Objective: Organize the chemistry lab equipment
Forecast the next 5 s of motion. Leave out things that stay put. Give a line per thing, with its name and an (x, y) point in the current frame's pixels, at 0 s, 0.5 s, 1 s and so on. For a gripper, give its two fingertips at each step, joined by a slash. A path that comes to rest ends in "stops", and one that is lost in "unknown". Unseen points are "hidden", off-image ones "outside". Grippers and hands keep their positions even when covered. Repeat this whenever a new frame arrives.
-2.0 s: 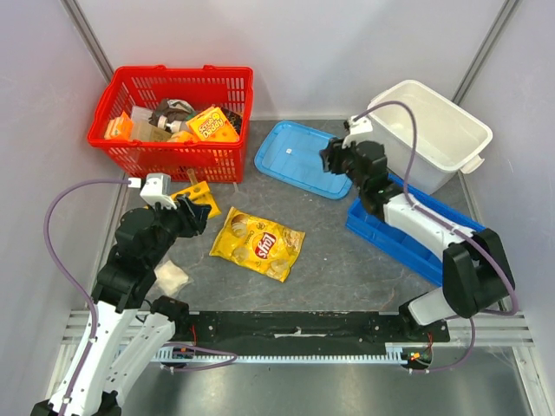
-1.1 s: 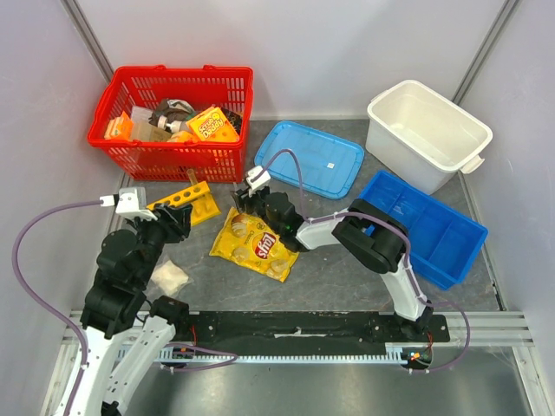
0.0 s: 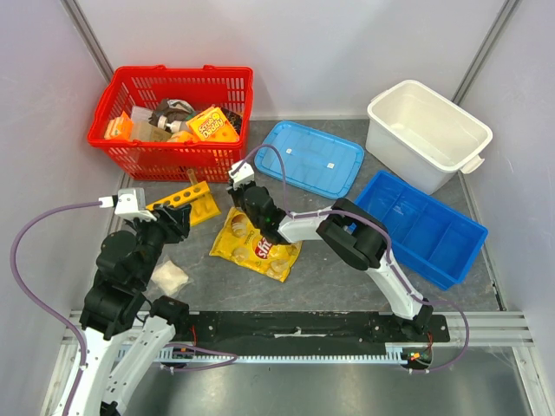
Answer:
clear bag with white contents: (170, 277) (170, 277) (170, 277) (170, 277) (170, 277) (170, 277) (170, 277) (170, 277) (170, 278) (170, 279) (180, 264)
robot's left gripper: (174, 205)/(189, 203) (174, 205)/(188, 203) (173, 205)/(188, 203) (173, 204)/(187, 203) (176, 204)/(191, 201) (179, 208)/(194, 205) (182, 210)/(193, 207) (183, 233)/(190, 227) (179, 270)/(187, 260) (176, 279)/(183, 266) (182, 277)/(182, 277)
robot's right gripper: (232, 180)/(233, 179) (239, 181)/(239, 180) (269, 159)/(269, 159) (382, 97)/(383, 97) (446, 102)/(447, 102) (428, 117)/(437, 119) (409, 115)/(421, 116) (315, 158)/(326, 154) (322, 165)/(335, 160) stops

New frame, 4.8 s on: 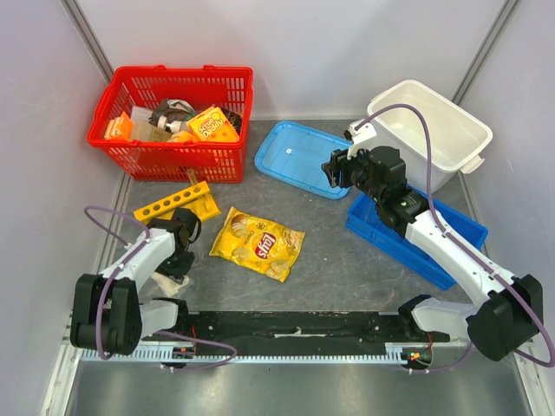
clear bag with white contents: (170, 280) (190, 249) (210, 217) (235, 203) (259, 202) (306, 172) (375, 134) (370, 151) (366, 168) (364, 174) (364, 174)
robot's left gripper: (179, 282)/(183, 273) (181, 262)/(181, 262) (208, 217)/(208, 217) (257, 218)/(257, 218) (264, 217)/(264, 217) (251, 217)/(262, 214) (219, 209)/(236, 209) (213, 215)/(230, 214) (209, 212)/(226, 213) (205, 216)/(223, 218) (203, 215)/(221, 217)
robot's right gripper: (323, 165)/(337, 158) (322, 165)/(337, 159) (302, 172)/(315, 165) (267, 195)/(278, 185) (259, 201)/(263, 197) (307, 154)/(307, 154) (414, 96)/(415, 96) (406, 113)/(416, 113) (344, 152)/(358, 142) (351, 175)/(365, 163) (353, 180)/(364, 169)

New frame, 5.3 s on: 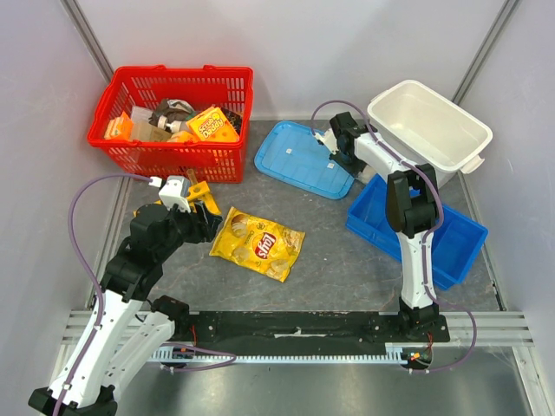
clear bag with white contents: (364, 174) (364, 174) (368, 154) (380, 139) (400, 134) (409, 132) hidden hidden hidden hidden hidden
robot's right gripper: (357, 175)/(361, 172) (360, 172)/(360, 172) (360, 146)/(360, 146) (374, 101)/(374, 101) (429, 92)/(430, 92) (414, 114)/(424, 113) (345, 167)/(353, 166) (332, 218)/(344, 222) (333, 239)/(344, 245) (334, 251)/(344, 256) (337, 257)/(347, 263)

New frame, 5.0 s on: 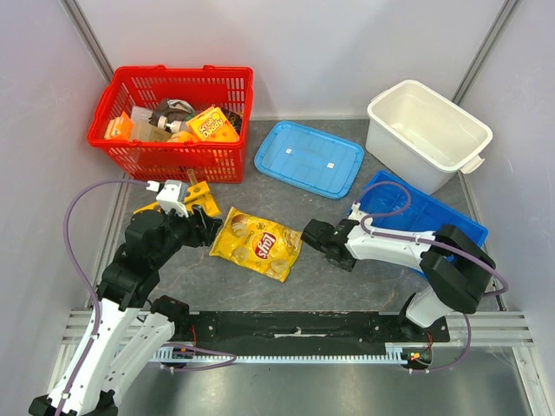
clear glass test tube: (336, 264) (334, 267) (332, 271) hidden (272, 231) (268, 231) (264, 233) (261, 235) (255, 232) hidden hidden
robot's left gripper: (203, 216)/(220, 219) (202, 216)/(220, 219) (202, 216)/(219, 219) (219, 216)/(232, 218) (233, 210)/(246, 212) (242, 212)/(254, 213) (248, 213)/(256, 212) (251, 213)/(253, 213) (244, 211)/(246, 210) (201, 184)/(204, 184) (162, 160)/(165, 159)
robot's right gripper: (337, 257)/(347, 263) (336, 261)/(344, 265) (332, 269)/(335, 271) (313, 267)/(317, 267) (291, 256)/(294, 254) (275, 251)/(278, 249) (270, 252)/(273, 250) (271, 254)/(273, 251) (265, 258)/(278, 246) (267, 255)/(290, 236) (277, 255)/(300, 236)

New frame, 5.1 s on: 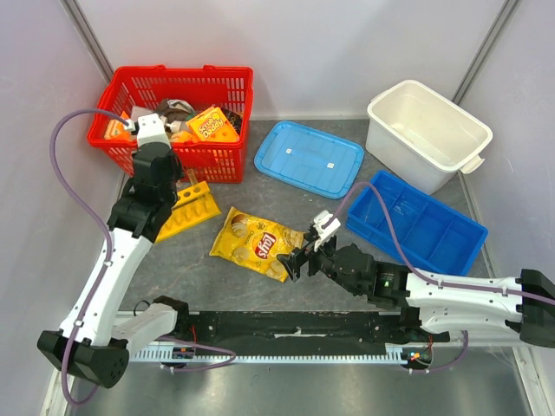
robot's left gripper: (161, 159)/(164, 158) (168, 160)/(171, 159) (171, 162)/(174, 162) (173, 165)/(176, 164) (174, 167)/(177, 167) (176, 170)/(179, 169) (177, 173)/(182, 172) (173, 173)/(184, 171) (183, 198)/(194, 194) (197, 234)/(206, 229) (195, 243)/(205, 238)

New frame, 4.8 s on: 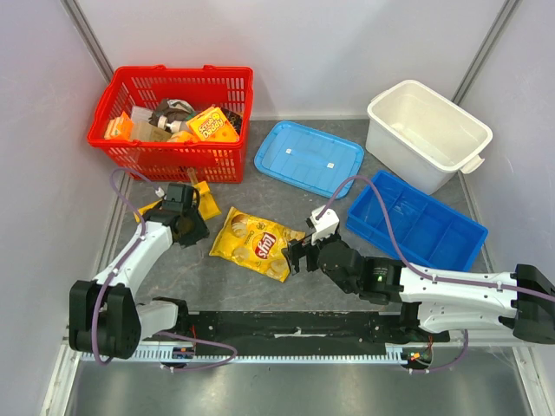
clear glass test tube: (201, 250) (201, 250) (201, 250) (202, 246) (216, 218) (231, 215) (232, 213) (233, 212) (233, 212) (237, 215) (231, 221)
robot's left gripper: (195, 241)/(206, 236) (197, 245)/(205, 241) (197, 252)/(205, 248) (201, 248)/(205, 246) (217, 224)/(221, 223) (233, 223)/(236, 223) (235, 221)/(238, 221) (235, 220)/(238, 220) (229, 223)/(237, 222) (215, 199)/(225, 197) (218, 204)/(229, 202)
robot's right gripper: (283, 249)/(310, 235) (284, 249)/(310, 234) (283, 249)/(310, 235) (276, 247)/(303, 233) (263, 218)/(280, 210) (238, 217)/(246, 211) (231, 213)/(236, 210) (230, 211)/(233, 209) (231, 211)/(234, 209) (237, 214)/(239, 211) (228, 228)/(230, 224)

